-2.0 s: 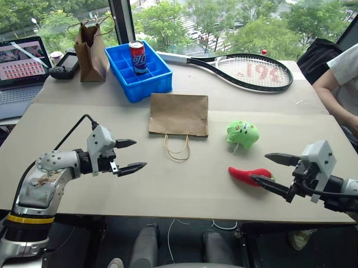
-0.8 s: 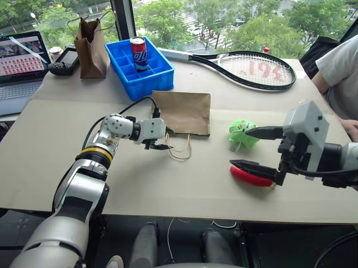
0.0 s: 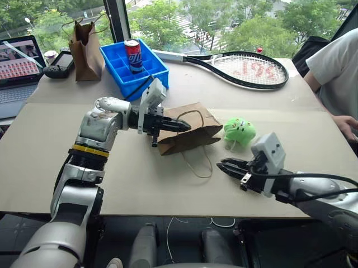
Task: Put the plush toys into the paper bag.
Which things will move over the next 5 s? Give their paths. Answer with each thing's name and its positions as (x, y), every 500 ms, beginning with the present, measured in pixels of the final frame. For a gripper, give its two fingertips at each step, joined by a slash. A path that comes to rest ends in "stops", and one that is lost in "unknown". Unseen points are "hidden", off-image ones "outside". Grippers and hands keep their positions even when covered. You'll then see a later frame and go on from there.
brown paper bag: (185, 129) (186, 131) (185, 132) (179, 121) (172, 132) (177, 136) (179, 140) (179, 140) (182, 141) (183, 142) (180, 140)
red chili pepper plush: hidden hidden hidden hidden hidden (253, 173) (253, 173) (255, 159) (236, 144) (198, 145) (183, 150)
left gripper: (191, 127)/(191, 128) (197, 108)/(197, 110) (201, 87)/(201, 89) (197, 54)/(197, 56) (200, 97)/(200, 98) (197, 121)/(197, 123) (193, 122)/(193, 124) (196, 120)/(196, 122) (206, 119)/(206, 121) (219, 117)/(219, 119) (216, 115)/(216, 117)
right gripper: (221, 160)/(216, 164) (203, 149)/(200, 151) (189, 142)/(185, 145) (191, 142)/(184, 147) (182, 142)/(180, 145) (194, 138)/(192, 140) (267, 164)/(251, 181) (264, 159)/(254, 171) (239, 144)/(239, 148) (194, 141)/(193, 148) (194, 140)/(188, 152)

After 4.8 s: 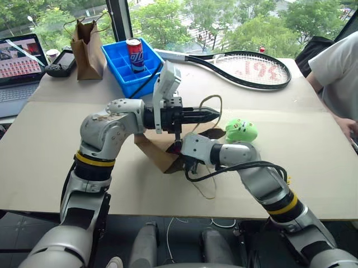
brown paper bag: (179, 141) (181, 140) (180, 139) (178, 139) (177, 140) (176, 137) (172, 143) (170, 149) (168, 149) (168, 149) (171, 138)
red chili pepper plush: (179, 149) (189, 151) (188, 148) (187, 145) hidden hidden hidden hidden hidden hidden hidden
green plush toy: (242, 133) (242, 133) (244, 138) (245, 143) (216, 144) (195, 137) hidden (188, 142) (187, 143) hidden (179, 121)
left gripper: (220, 113)/(220, 115) (210, 117)/(210, 119) (209, 110)/(209, 111) (208, 102)/(208, 104) (215, 102)/(215, 104) (221, 107)/(221, 109) (221, 109)/(221, 110) (217, 108)/(217, 110) (214, 108)/(214, 110) (212, 108)/(212, 109) (196, 93)/(196, 95)
right gripper: (175, 145)/(173, 151) (222, 134)/(209, 152) (231, 137)/(222, 149) (240, 140)/(236, 145) (211, 138)/(209, 141) (192, 131)/(190, 134) (189, 132)/(187, 136) (199, 141)/(197, 145) (222, 148)/(220, 151) (221, 147)/(219, 149) (219, 112)/(217, 114)

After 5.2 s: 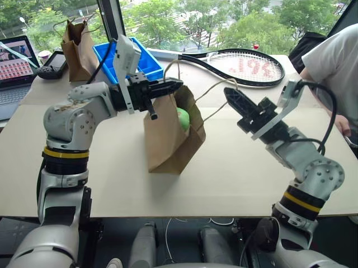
brown paper bag: (173, 130) (189, 123) (187, 129) (187, 130) (187, 130) (192, 129) (196, 129) (207, 130) (203, 139) (199, 148) (197, 152)
green plush toy: (179, 121) (192, 117) (189, 124) (189, 125) (189, 125) hidden hidden hidden hidden hidden hidden
left gripper: (183, 82)/(183, 83) (175, 77)/(176, 80) (176, 95)/(179, 102) (141, 132)/(147, 152) (155, 135)/(170, 155) (166, 133)/(176, 146) (176, 131)/(179, 136) (177, 127)/(179, 130) (156, 122)/(160, 132) (134, 116)/(140, 134) (119, 130)/(129, 148)
right gripper: (226, 87)/(224, 89) (212, 79)/(210, 81) (211, 113)/(209, 116) (242, 127)/(229, 141) (200, 142)/(197, 145) (209, 141)/(208, 143) (223, 139)/(222, 141) (254, 149)/(252, 150) (259, 150)/(257, 152) (265, 152)/(263, 154) (268, 152)/(267, 154)

